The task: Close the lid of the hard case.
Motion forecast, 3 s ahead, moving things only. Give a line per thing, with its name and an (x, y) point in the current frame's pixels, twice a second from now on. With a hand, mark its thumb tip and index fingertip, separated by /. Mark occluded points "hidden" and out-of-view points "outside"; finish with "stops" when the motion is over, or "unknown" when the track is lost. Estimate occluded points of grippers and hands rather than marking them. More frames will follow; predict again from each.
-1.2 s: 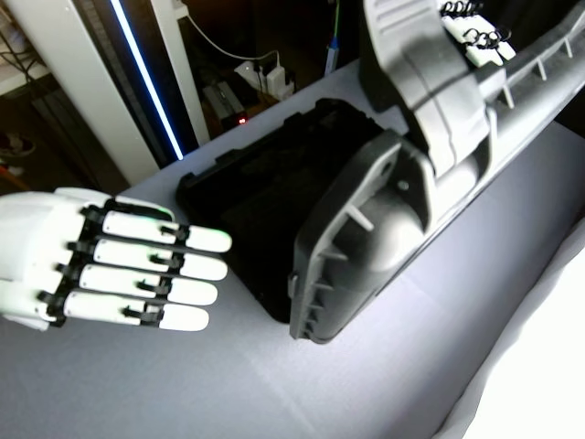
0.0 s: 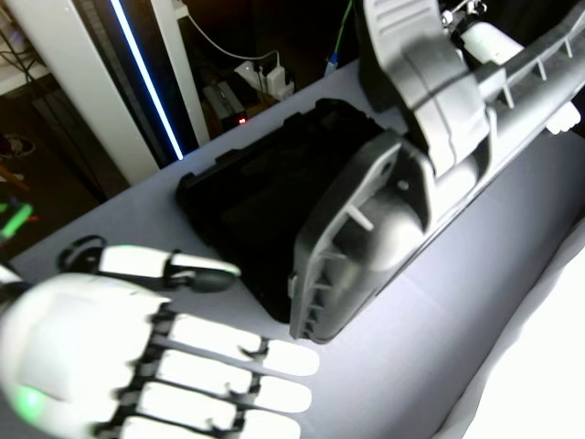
black hard case lid: (430, 172) (427, 170) (396, 157) (355, 155) (314, 157) (309, 169) (312, 186)
left robot hand: (239, 274)/(318, 361) (270, 283)/(360, 371) (255, 231)/(348, 302) (226, 208)/(318, 265) (197, 197)/(285, 240) (182, 215)/(246, 263) (174, 202)/(232, 248)
right robot hand: (484, 105)/(554, 131) (498, 120)/(563, 162) (491, 98)/(547, 134) (452, 79)/(514, 114) (407, 64)/(479, 100) (388, 70)/(458, 102) (390, 65)/(462, 74)

